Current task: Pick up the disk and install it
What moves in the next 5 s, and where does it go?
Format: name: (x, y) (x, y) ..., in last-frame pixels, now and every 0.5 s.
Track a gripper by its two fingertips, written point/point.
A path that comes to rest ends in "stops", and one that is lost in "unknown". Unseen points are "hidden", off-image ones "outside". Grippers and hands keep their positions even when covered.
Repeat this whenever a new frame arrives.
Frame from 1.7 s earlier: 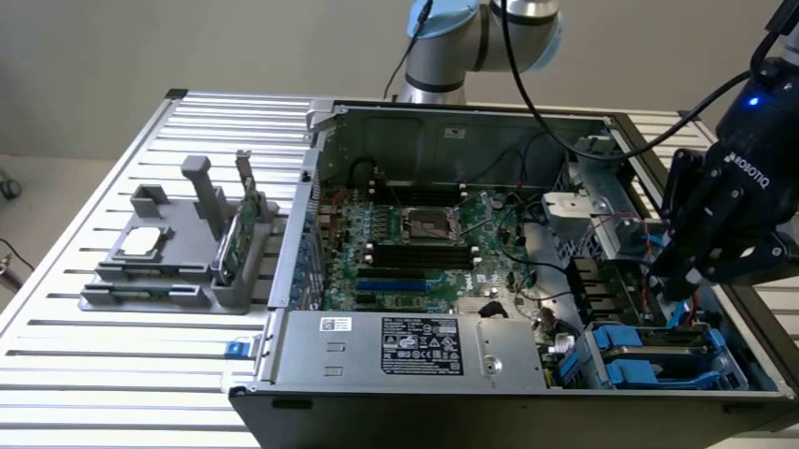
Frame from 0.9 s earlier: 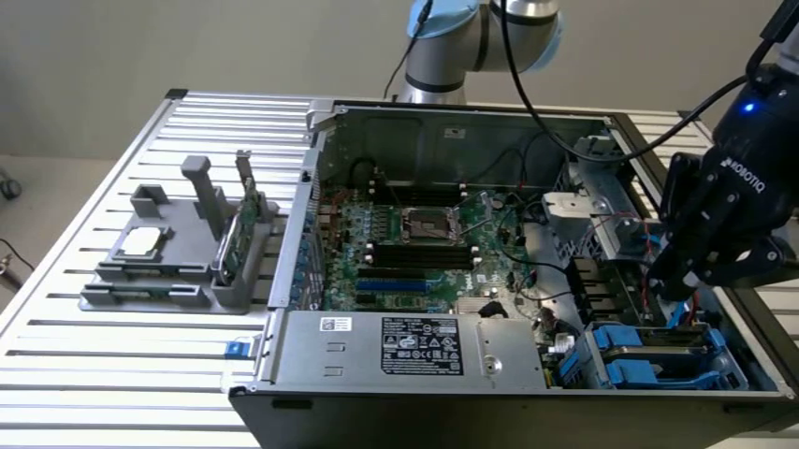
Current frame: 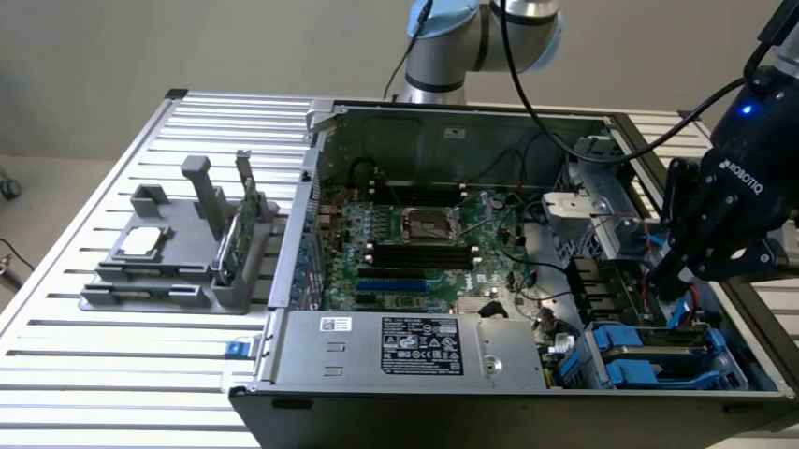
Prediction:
gripper: (664, 293)/(661, 287) (664, 294)/(661, 288) (662, 295)/(659, 289) (665, 301)/(661, 295) (665, 306)/(662, 300) (663, 310)/(659, 304) (660, 315)/(657, 308) (658, 318)/(655, 312) stops

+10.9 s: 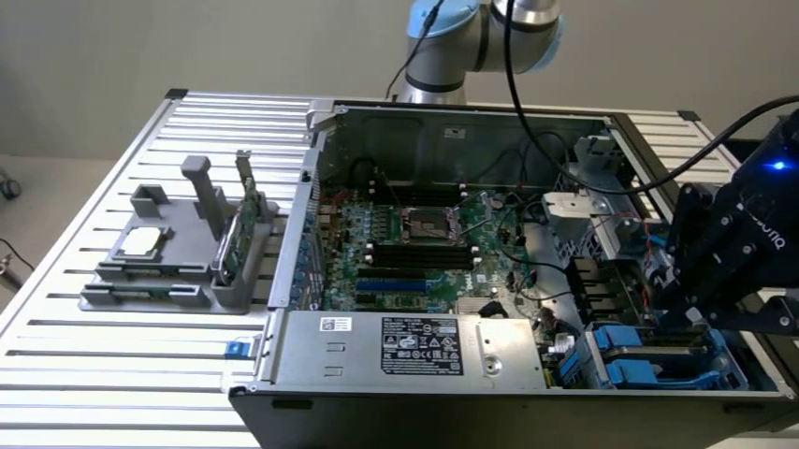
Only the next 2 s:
gripper: (669, 324)/(661, 308) (665, 319)/(657, 304) (669, 310)/(660, 294) (667, 304)/(658, 289) (659, 301)/(653, 290)

